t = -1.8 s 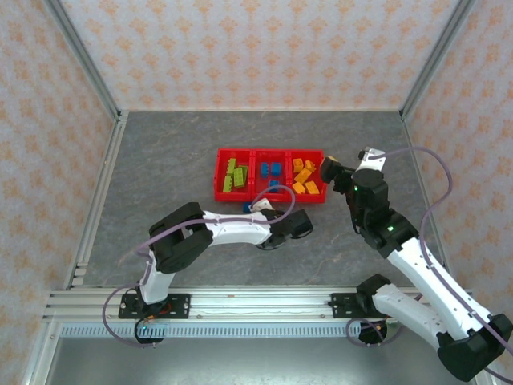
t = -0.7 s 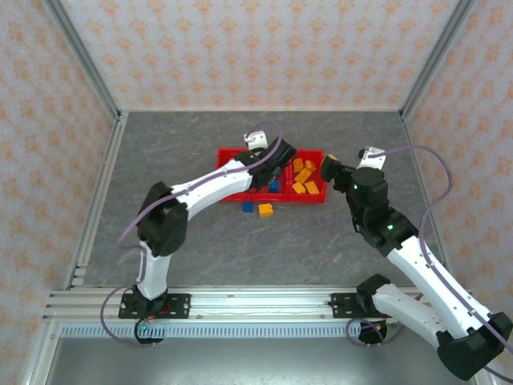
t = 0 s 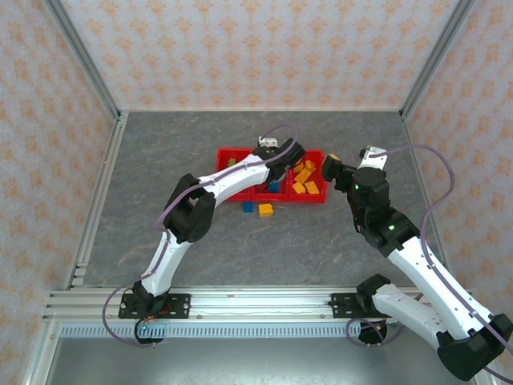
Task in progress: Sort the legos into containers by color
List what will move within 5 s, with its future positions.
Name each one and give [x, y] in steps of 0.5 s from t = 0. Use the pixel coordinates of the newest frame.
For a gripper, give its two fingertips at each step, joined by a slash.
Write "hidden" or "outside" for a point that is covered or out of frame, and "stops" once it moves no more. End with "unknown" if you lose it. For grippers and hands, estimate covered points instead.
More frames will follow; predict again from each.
robot's left gripper: [258, 169]/[267, 169] [252, 174]/[270, 173] [256, 169]/[285, 169] [251, 205]/[280, 205] [261, 210]/[279, 208] [257, 208]/[279, 205] [254, 207]/[278, 204] [257, 212]/[274, 211] [259, 211]/[270, 210] [271, 202]/[282, 202] [295, 170]/[307, 170]

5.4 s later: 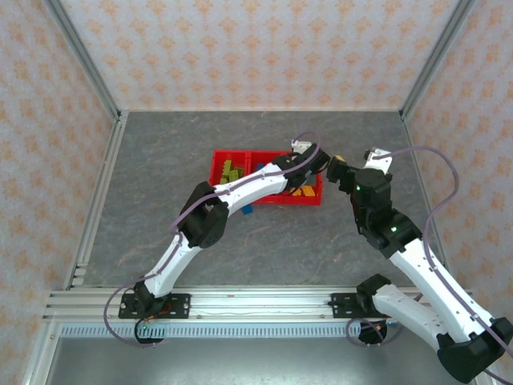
red three-compartment bin: [265, 177] [265, 177] [263, 177] [262, 176] [262, 176] [262, 176] [262, 171] [262, 163] stops
yellow lego brick: hidden hidden [303, 179] [303, 179] [303, 179] [303, 179] [303, 172] [302, 163] stops
robot's left gripper: [294, 171]/[305, 172] [297, 174]/[313, 175] [292, 166]/[320, 167] [258, 161]/[289, 164] [219, 204]/[249, 206] [228, 221]/[256, 220] [242, 208]/[268, 206] [244, 189]/[271, 186] [237, 203]/[257, 201] [241, 205]/[255, 204] [247, 198]/[254, 198]
robot's right gripper: [340, 158]/[372, 167] [357, 153]/[389, 165] [356, 153]/[388, 165] [347, 153]/[378, 164] [324, 156]/[353, 164] [306, 152]/[334, 159] [315, 152]/[343, 159] [319, 152]/[348, 160] stops

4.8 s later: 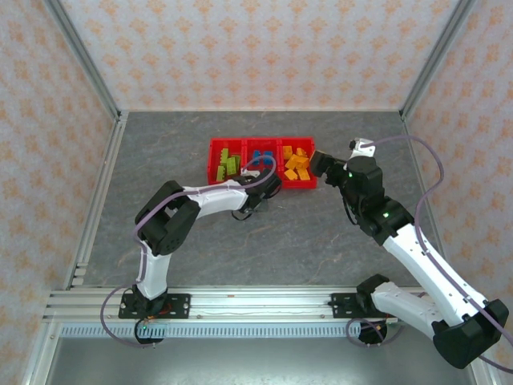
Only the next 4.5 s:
robot's left gripper: [246, 202]/[254, 202] [254, 175]/[262, 174] [261, 148]/[268, 148] [250, 153]/[270, 153] [231, 142]/[261, 139] [179, 177]/[208, 176] [151, 189]/[182, 186] [144, 193]/[175, 186] [133, 185]/[162, 175] [137, 180]/[165, 172]
robot's right gripper: [319, 153]/[349, 160] [324, 151]/[354, 159] [330, 149]/[360, 159] [328, 149]/[358, 158] [324, 150]/[354, 159] [318, 165]/[349, 166] [345, 180]/[373, 188] [358, 175]/[384, 185] stops

